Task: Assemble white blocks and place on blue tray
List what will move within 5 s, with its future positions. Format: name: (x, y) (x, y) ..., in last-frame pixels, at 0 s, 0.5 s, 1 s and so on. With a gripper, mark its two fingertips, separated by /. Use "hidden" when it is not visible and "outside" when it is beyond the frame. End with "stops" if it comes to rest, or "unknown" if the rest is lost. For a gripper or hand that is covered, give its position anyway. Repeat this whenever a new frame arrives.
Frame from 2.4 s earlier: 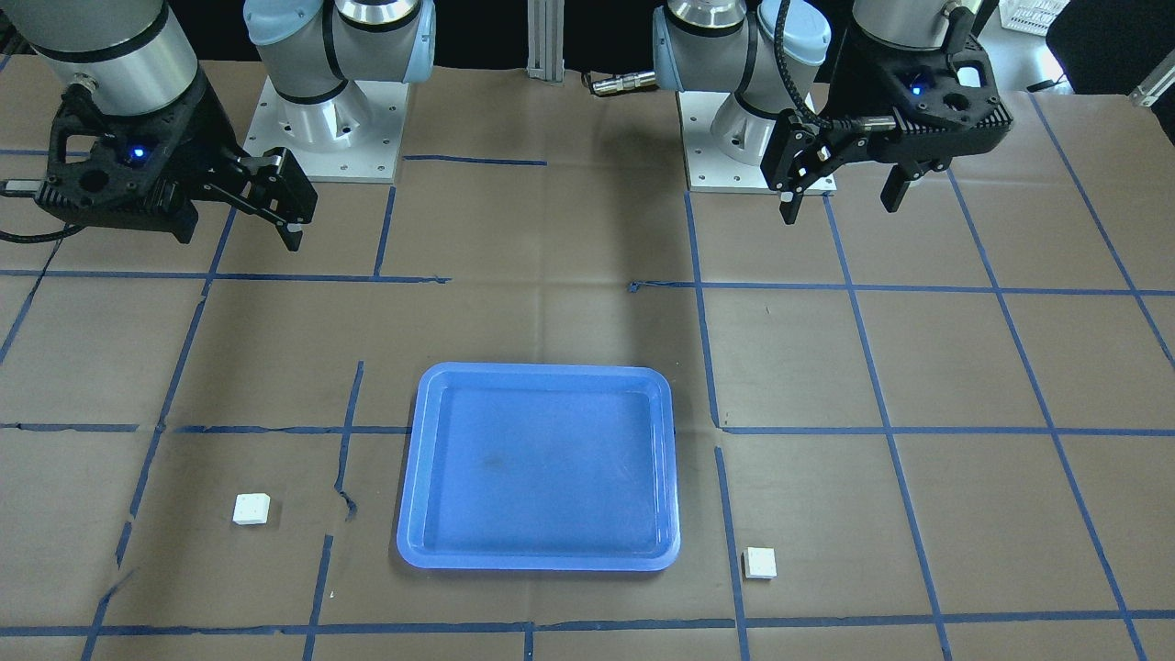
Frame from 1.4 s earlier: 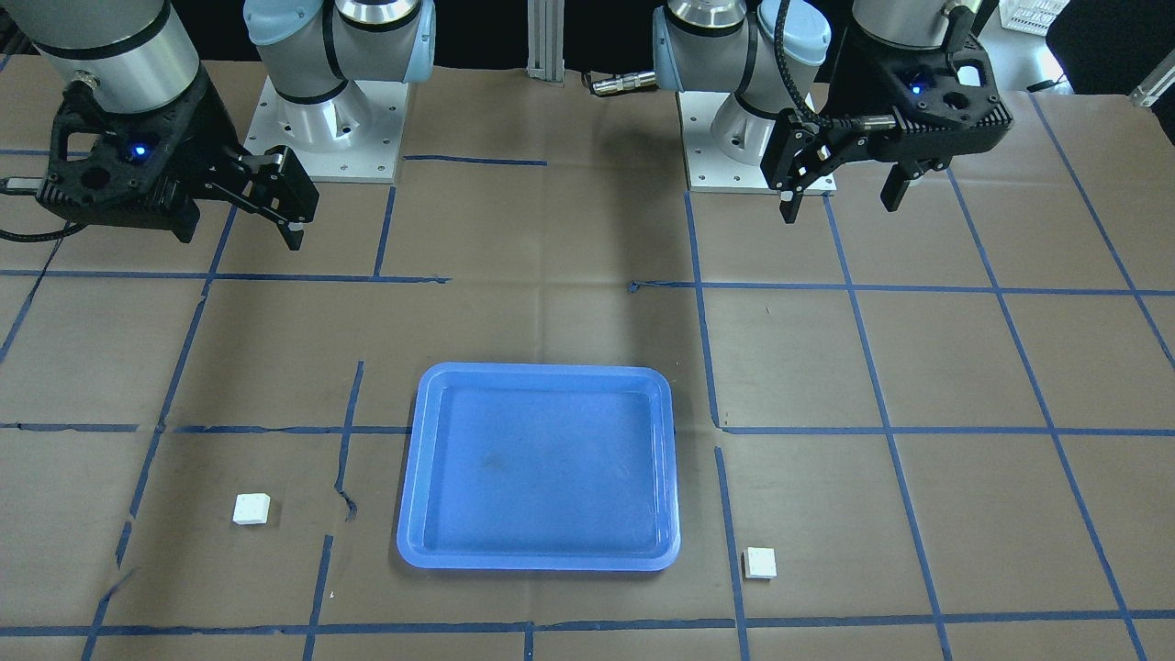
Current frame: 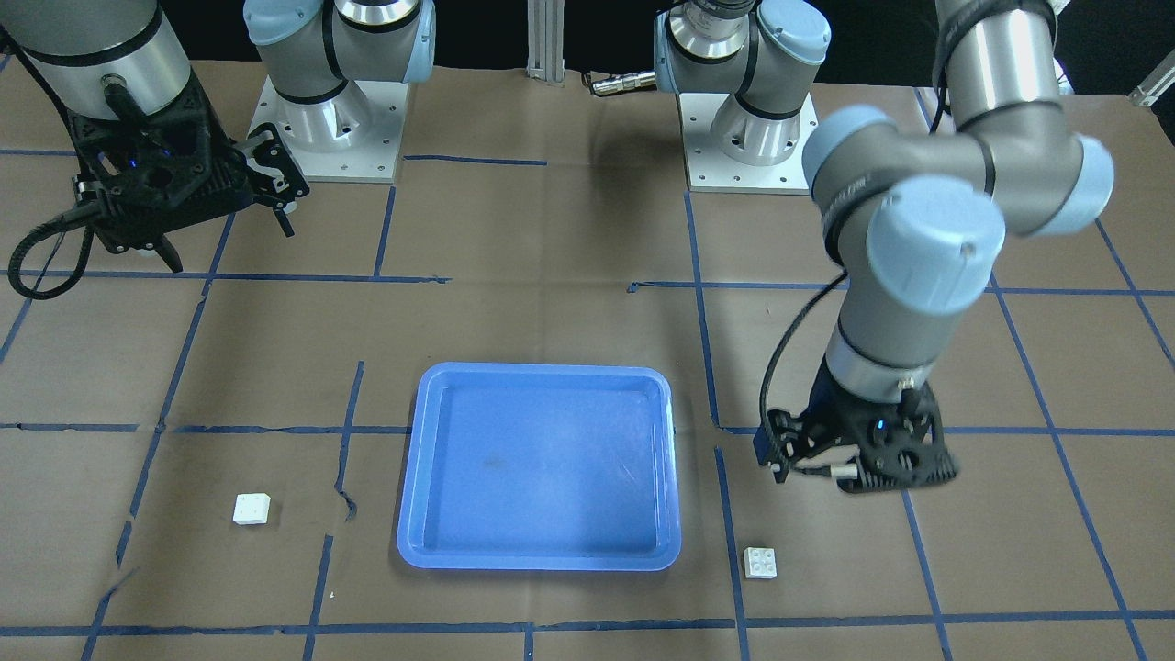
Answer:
white block: (252, 509) (252, 509) (252, 509) (252, 509) (252, 509) (252, 509) (252, 509) (252, 509) (245, 511) (229, 505) (266, 481)
white block: (760, 562) (760, 562) (760, 562) hidden hidden hidden (593, 475) (567, 465) (554, 463) (554, 456) (554, 452)
robot's left gripper: (859, 485)/(777, 494) (832, 559)/(755, 562) (797, 567)/(731, 559) (774, 575)/(744, 569) (764, 571)/(736, 561) (651, 524)/(632, 503) (585, 481)/(579, 456) (555, 464)/(554, 440) (547, 471)/(547, 433) (550, 478)/(549, 414) (620, 401)/(610, 331)
robot's right gripper: (281, 235)/(180, 270) (210, 269)/(135, 341) (154, 319)/(119, 405) (172, 395)/(155, 476) (215, 450)/(204, 526) (236, 466)/(226, 540) (251, 464)/(243, 536) (254, 478)/(246, 535) (248, 501)/(244, 528) (222, 501)/(215, 530) (266, 455)/(260, 484)

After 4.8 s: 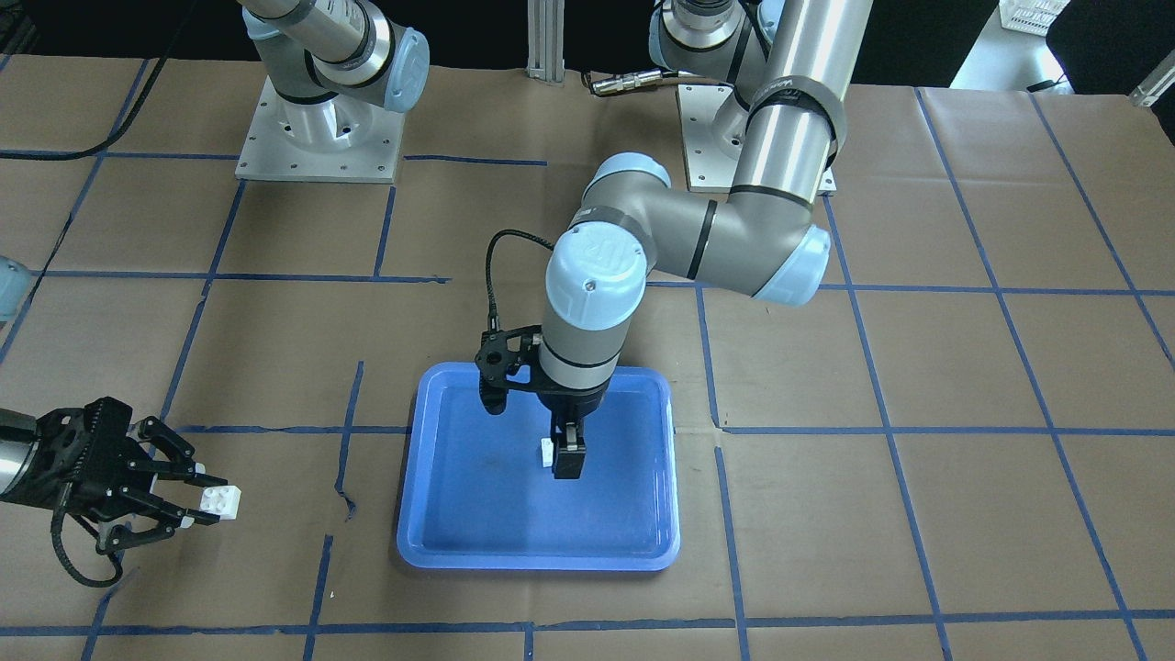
white block: (220, 501) (325, 454) (398, 441) (454, 447) (509, 453) (518, 450) (524, 447) stops
robot's left gripper: (579, 448)/(575, 381) (679, 334)/(661, 263) (740, 293)/(702, 225) (774, 294)/(702, 244) (815, 266)/(725, 246) (834, 233)/(741, 226) stops
robot's right gripper: (230, 480)/(223, 510) (327, 429)/(323, 457) (447, 425)/(443, 452) (515, 434)/(509, 460) (518, 443)/(513, 468) (520, 438)/(515, 463) (528, 435)/(524, 459) stops

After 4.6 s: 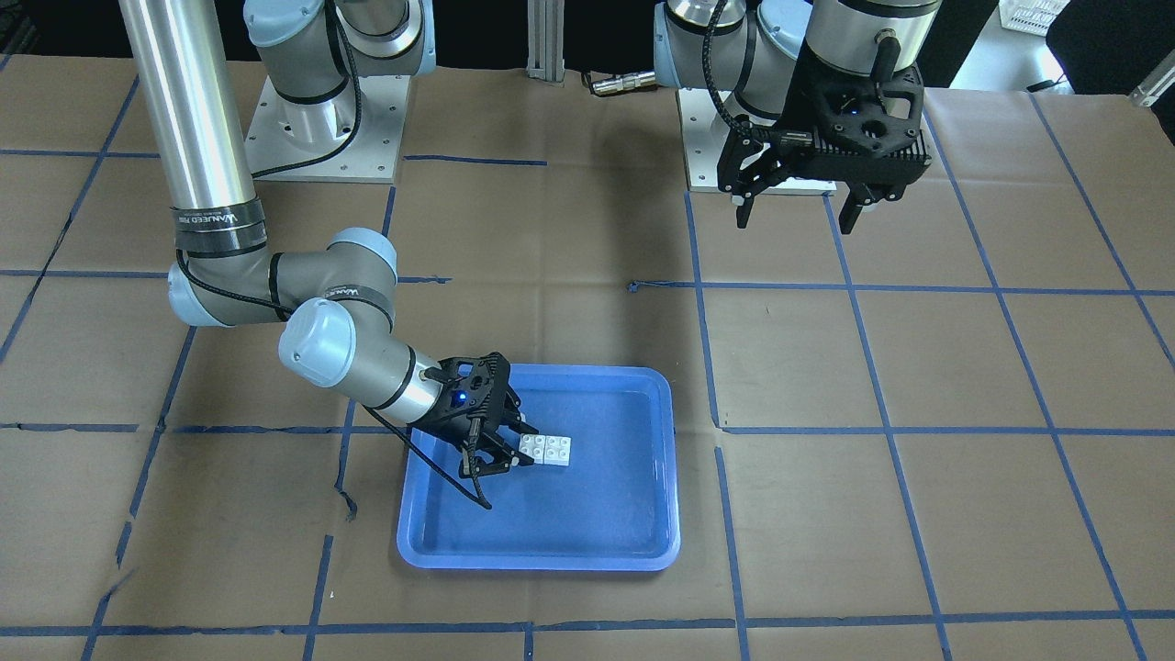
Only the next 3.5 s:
robot's right gripper: (535, 437)/(531, 461) (535, 436)/(530, 463) (535, 432)/(529, 468) (524, 421)/(503, 487) (461, 393)/(416, 458) (362, 335)/(283, 375) (310, 238)/(216, 239) (332, 217)/(237, 209)

